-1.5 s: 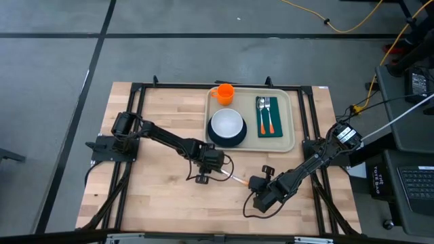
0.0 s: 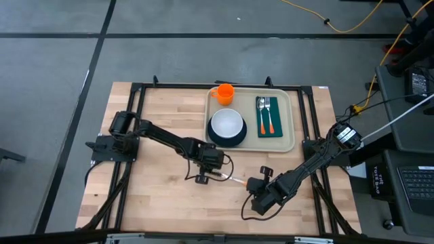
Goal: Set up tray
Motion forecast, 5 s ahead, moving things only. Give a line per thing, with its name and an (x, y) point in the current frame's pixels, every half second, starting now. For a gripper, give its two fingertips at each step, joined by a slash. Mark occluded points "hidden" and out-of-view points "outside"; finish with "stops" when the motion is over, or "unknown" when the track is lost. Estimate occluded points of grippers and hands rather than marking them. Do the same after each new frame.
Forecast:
robot's left gripper: (213, 169)/(213, 170) (213, 170)/(213, 170) (212, 173)/(212, 173) (210, 178)/(210, 178) (209, 179)/(209, 179) stops
robot's right gripper: (253, 189)/(253, 189) (260, 185)/(260, 185) (260, 185)/(260, 185) (260, 185)/(260, 185) (259, 185)/(259, 185) (259, 185)/(259, 185) (259, 185)/(259, 185) (260, 185)/(260, 183) (256, 189)/(257, 186) stops

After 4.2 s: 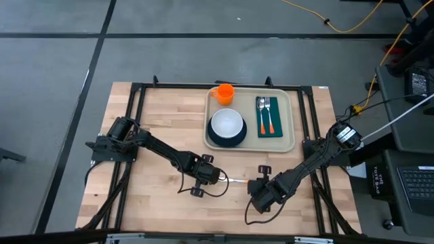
robot's right gripper: (255, 189)/(256, 187) (255, 189)/(255, 186) (255, 185)/(256, 182) (259, 187)/(260, 180) (259, 186)/(260, 179) (257, 187)/(258, 180) stops

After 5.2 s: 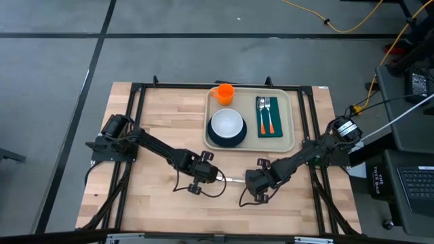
knife with orange handle: (231, 180) (231, 180) (230, 180) (227, 178) (227, 178) (224, 179) (221, 180) (221, 180) (222, 180) (222, 179) (223, 176)
robot's left gripper: (209, 176)/(209, 177) (224, 175)/(222, 180) (229, 174)/(226, 182) (227, 175)/(225, 183) (225, 176)/(223, 183) (225, 176)/(223, 183) (224, 178)/(222, 185) (222, 179)/(221, 184) (222, 181)/(221, 182) (221, 181)/(221, 181) (217, 173)/(217, 173)
robot's right gripper: (255, 186)/(256, 181) (255, 186)/(255, 181) (254, 186)/(254, 182) (252, 184)/(252, 179) (251, 185)/(251, 180) (248, 186)/(249, 181) (244, 185)/(245, 180) (244, 185)/(245, 180) (244, 185)/(245, 180) (245, 185)/(245, 180) (244, 180)/(244, 175)

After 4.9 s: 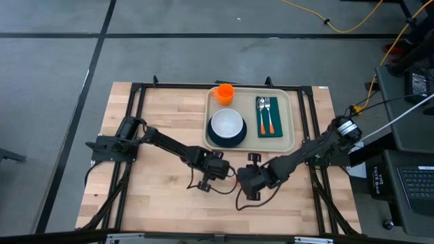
knife with orange handle: (223, 176) (223, 173) (217, 165) (212, 160) stops
robot's left gripper: (217, 175)/(217, 176) (220, 170)/(220, 170) (215, 160)/(215, 161) (209, 157)/(209, 157) stops
robot's right gripper: (244, 180)/(244, 175) (246, 184)/(246, 179) (242, 183)/(243, 178) (238, 179)/(239, 174) (224, 172)/(225, 167) (217, 163)/(217, 158) (213, 165)/(213, 160) (212, 165)/(212, 159) (212, 163)/(213, 158) (215, 160)/(215, 155) (216, 157)/(217, 155)

